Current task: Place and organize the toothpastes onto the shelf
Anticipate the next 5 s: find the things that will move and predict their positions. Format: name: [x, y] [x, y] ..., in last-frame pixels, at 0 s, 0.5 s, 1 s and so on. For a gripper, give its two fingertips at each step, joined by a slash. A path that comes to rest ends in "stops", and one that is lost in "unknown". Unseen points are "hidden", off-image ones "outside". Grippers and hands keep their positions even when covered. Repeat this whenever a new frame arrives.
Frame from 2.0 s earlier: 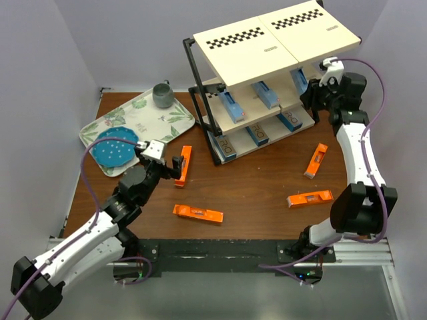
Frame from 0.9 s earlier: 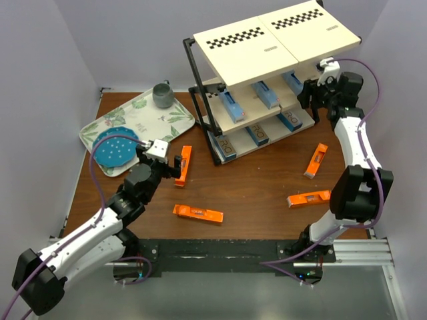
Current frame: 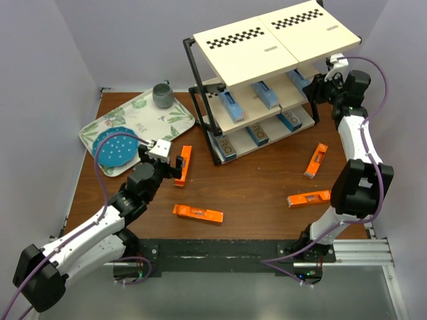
orange toothpaste box: [183, 166] [183, 166] [183, 166] [183, 166] [183, 166] [183, 167] [191, 175] [199, 184] [208, 181] [216, 176] [219, 176]
robot's left gripper: [158, 149]/[181, 157] [158, 150]/[181, 157] [161, 155]/[184, 160] [164, 155]/[186, 155] [173, 159]/[190, 161] [182, 162]/[189, 164] [193, 167]/[200, 170] [206, 181]/[211, 188] [221, 174]/[224, 183] [228, 172]/[229, 181] [231, 173]/[231, 182]
robot's right gripper: [305, 89]/[313, 87] [306, 86]/[317, 83] [305, 94]/[328, 90] [275, 131]/[297, 128] [276, 145]/[298, 141] [271, 148]/[293, 144] [257, 159]/[274, 146] [244, 178]/[252, 156] [237, 187]/[240, 163] [235, 185]/[237, 162] [234, 183]/[236, 165]

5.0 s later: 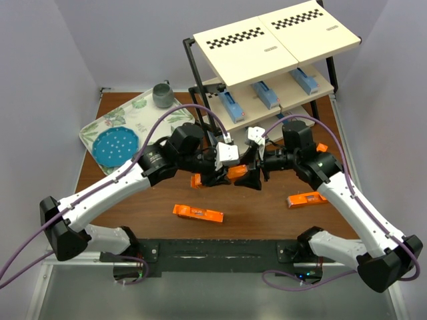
orange toothpaste box: [220, 176] [220, 177] [225, 162] [233, 101] [275, 39] [322, 21] [329, 19] [326, 25] stops
robot's left gripper: [231, 173]/[231, 183] [231, 172]/[232, 185] [206, 137]/[220, 165] [144, 123]/[173, 141] [164, 149]/[188, 164] [168, 155]/[190, 170] [169, 155]/[191, 170] [171, 156]/[192, 171] [173, 157]/[193, 173] [179, 159]/[198, 177] [164, 154]/[187, 167]
robot's right gripper: [234, 183]/[236, 165] [236, 180]/[237, 171] [240, 167]/[243, 158] [246, 118]/[252, 109] [284, 53]/[293, 48] [329, 34]/[338, 31] [334, 32]/[342, 29] [330, 32]/[343, 29] [328, 29]/[354, 20] [307, 82]/[336, 68] [261, 162]/[278, 147]

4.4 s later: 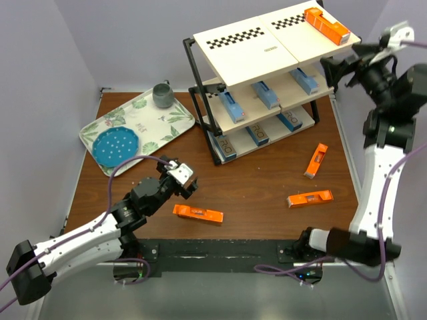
orange toothpaste box: [198, 213] [198, 213] [198, 213] [198, 213] [198, 213] [198, 213] [198, 213] [197, 214] [196, 214] [195, 210] [195, 193]
robot's left gripper: [178, 158]/[197, 176] [169, 156]/[191, 171] [157, 155]/[181, 165] [150, 154]/[175, 162] [153, 166]/[177, 170] [159, 190]/[182, 189] [165, 202]/[186, 200] [175, 204]/[191, 203] [175, 206]/[191, 205] [178, 204]/[192, 202] [171, 167]/[190, 161]
robot's right gripper: [322, 58]/[352, 45] [269, 145]/[288, 131] [234, 202]/[247, 186] [213, 225]/[224, 205] [210, 227]/[219, 208] [211, 226]/[218, 210] [211, 225]/[216, 213] [210, 224]/[213, 215] [209, 223]/[212, 215] [209, 222]/[212, 214] [208, 209]/[213, 201]

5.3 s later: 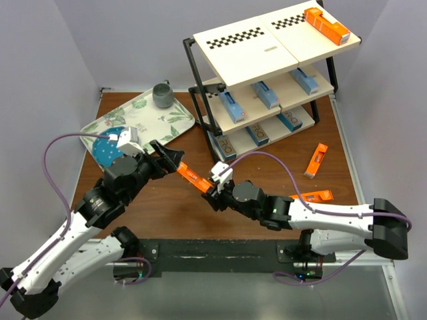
orange toothpaste box: [196, 179] [221, 126] [246, 74] [276, 42] [297, 28] [293, 27] [297, 35] stops
robot's left gripper: [164, 157]/[183, 151] [136, 138]/[157, 137] [133, 142]/[159, 144] [151, 153]/[175, 160] [157, 156]/[181, 166] [159, 156]/[182, 167] stops
robot's right gripper: [202, 194]/[209, 187] [211, 154]/[219, 147] [256, 91]/[267, 85] [285, 65]/[297, 60] [306, 49]/[317, 45] [298, 46]/[310, 41] [300, 45]/[312, 40] [301, 46]/[310, 41] [299, 45]/[309, 41] [297, 46]/[313, 39] [307, 59]/[337, 50]

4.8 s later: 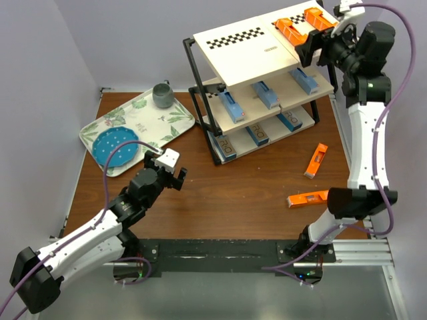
orange toothpaste box: [310, 199] [310, 199] [310, 199] [310, 199] [310, 199] [309, 199] [311, 189] [318, 146] [323, 82] [309, 45] [287, 38]
robot's right gripper: [297, 46]/[322, 36] [314, 90]/[345, 90] [309, 163]/[330, 179] [299, 192]/[312, 211] [297, 192]/[307, 209] [300, 195]/[305, 203] [298, 198]/[302, 204] [321, 152]/[328, 156] [319, 92]/[327, 93] [305, 47]/[312, 46] [271, 45]/[278, 43]

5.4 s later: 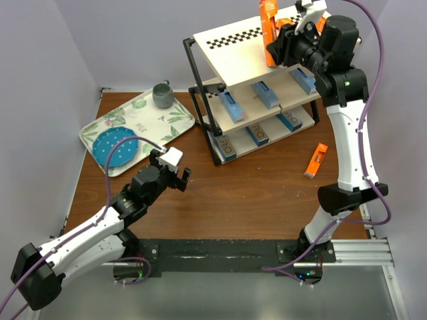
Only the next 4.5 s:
orange toothpaste box: [270, 32] [266, 49] [267, 49] [266, 48] [266, 45] stops
robot's right gripper: [269, 45]/[279, 42] [264, 50]/[280, 45] [269, 60]/[287, 53] [269, 61]/[279, 57] [269, 57]/[278, 54] [265, 60]/[285, 53] [309, 82]/[341, 82] [315, 148]/[339, 158] [308, 162]/[326, 174] [305, 168]/[318, 177]

